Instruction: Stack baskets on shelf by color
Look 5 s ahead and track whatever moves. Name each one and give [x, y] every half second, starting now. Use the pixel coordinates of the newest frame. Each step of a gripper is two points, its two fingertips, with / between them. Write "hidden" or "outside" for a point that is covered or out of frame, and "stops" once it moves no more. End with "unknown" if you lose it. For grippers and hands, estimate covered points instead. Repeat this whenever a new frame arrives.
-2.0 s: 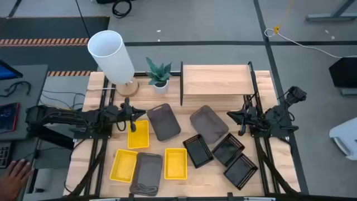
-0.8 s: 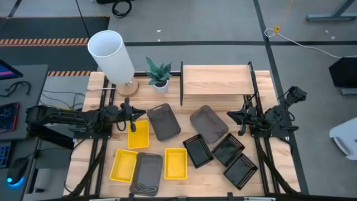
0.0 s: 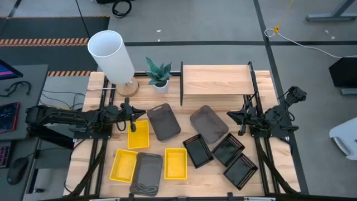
robot's left gripper: [146, 111]/[146, 112] [146, 111]/[146, 112] [146, 111]/[146, 112] [146, 111]/[146, 112] [146, 111]/[146, 112] [146, 111]/[146, 112] [146, 111]/[146, 112] [146, 105]/[146, 105] [142, 104]/[141, 104] [143, 108]/[142, 109] [138, 109]/[138, 109]
robot's right gripper: [227, 113]/[227, 112] [227, 113]/[227, 112] [227, 113]/[227, 112] [227, 113]/[227, 112] [228, 110]/[228, 109] [237, 101]/[236, 101] [235, 104]/[234, 104] [222, 108]/[222, 108] [207, 125]/[207, 125] [199, 134]/[199, 133] [184, 132]/[184, 132]

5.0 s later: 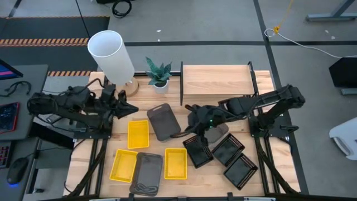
gray plastic basket: [164, 122] [164, 122] [164, 122] [164, 122] [165, 122] [168, 122] [171, 123] [176, 123] [181, 124] [194, 125] [210, 127]
robot's left gripper: [138, 109]/[138, 109] [128, 108]/[127, 110] [133, 111]/[132, 113] [133, 111]/[132, 113] [133, 111]/[132, 113] [133, 109]/[133, 110] [133, 109]/[133, 110] [133, 108]/[133, 108] [137, 106]/[137, 106] [151, 107]/[150, 108] [167, 104]/[167, 106]
robot's right gripper: [184, 132]/[184, 132] [167, 132]/[167, 129] [167, 140]/[166, 133] [169, 144]/[167, 138] [169, 141]/[169, 138] [172, 140]/[172, 139] [171, 141]/[171, 141] [175, 142]/[175, 142] [187, 146]/[187, 146] [204, 145]/[204, 145] [222, 145]/[222, 145]

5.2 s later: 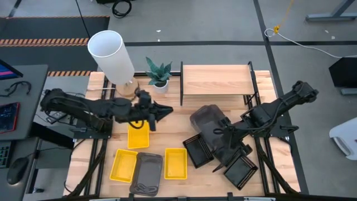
robot's left gripper: [173, 109]/[174, 111] [177, 117]/[177, 119] [177, 116]/[178, 118] [177, 116]/[178, 118] [178, 115]/[178, 117] [178, 114]/[178, 116] [178, 113]/[179, 116] [177, 120]/[178, 123] [176, 126]/[177, 129] [166, 142]/[167, 146] [161, 145]/[163, 149]
robot's right gripper: [225, 144]/[225, 144] [227, 144]/[227, 144] [225, 140]/[225, 140] [225, 140]/[225, 140] [223, 137]/[223, 137] [225, 139]/[225, 139] [226, 140]/[225, 138] [227, 140]/[224, 136] [227, 139]/[224, 134] [213, 132]/[211, 127] [201, 135]/[201, 129]

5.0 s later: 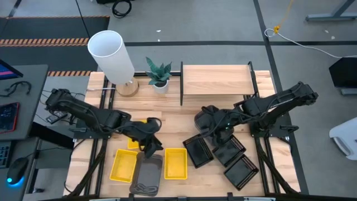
gray plastic basket: [146, 174] [146, 174] [146, 174] [146, 174] [146, 174] [146, 174] [146, 174] [146, 174] [147, 171] [149, 166] [148, 156]
robot's left gripper: [161, 145]/[163, 149] [163, 144]/[165, 148] [164, 146]/[166, 149] [166, 147]/[168, 150] [155, 150]/[157, 154] [142, 178]/[143, 182] [142, 194]/[142, 200] [146, 192]/outside [146, 190]/[146, 196] [154, 184]/[154, 185] [150, 174]/[150, 174]
robot's right gripper: [201, 135]/[201, 129] [202, 144]/[202, 139] [222, 136]/[221, 131] [221, 137]/[220, 132] [207, 136]/[207, 131] [206, 139]/[205, 134] [204, 140]/[204, 134] [204, 140]/[204, 135] [204, 140]/[204, 135] [204, 139]/[203, 133] [202, 134]/[202, 129]

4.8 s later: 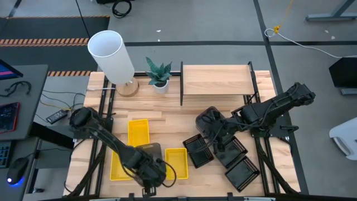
gray plastic basket: [150, 164] [151, 140] [171, 112] [180, 111] [185, 116] [189, 120] [190, 119] [195, 119] [200, 119] [206, 120] [212, 122]
robot's left gripper: [153, 182]/[153, 182] [156, 158]/[156, 158] [178, 128]/[178, 128] [184, 129]/[184, 129] [182, 140]/[182, 140] [182, 140]/[182, 140] [181, 141]/[181, 141] [184, 140]/[184, 141] [192, 143]/[191, 151] [189, 146]/[189, 153] [184, 155]/[184, 159]
robot's right gripper: [203, 138]/[203, 132] [200, 121]/[201, 116] [199, 108]/[201, 104] [194, 101]/[197, 98] [192, 97]/[194, 92] [190, 103]/[193, 95] [192, 104]/[194, 97] [192, 103]/[192, 103] [193, 104]/[193, 104] [202, 107]/[202, 107] [203, 107]/[203, 107]

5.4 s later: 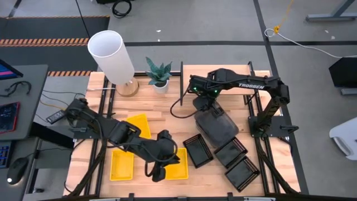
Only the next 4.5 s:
robot's left gripper: [180, 159]/[180, 162] [179, 158]/[179, 159] [178, 158]/[178, 159] [177, 157]/[177, 158] [173, 149]/[173, 150] [174, 142]/[174, 144] stops
robot's right gripper: [202, 110]/[202, 110] [201, 115]/[201, 114] [203, 117]/[201, 114] [206, 111]/[205, 105] [213, 118]/[213, 112] [213, 124]/[213, 118] [213, 126]/[213, 119] [215, 130]/[214, 124] [218, 131]/[215, 123] [227, 141]/[223, 134]

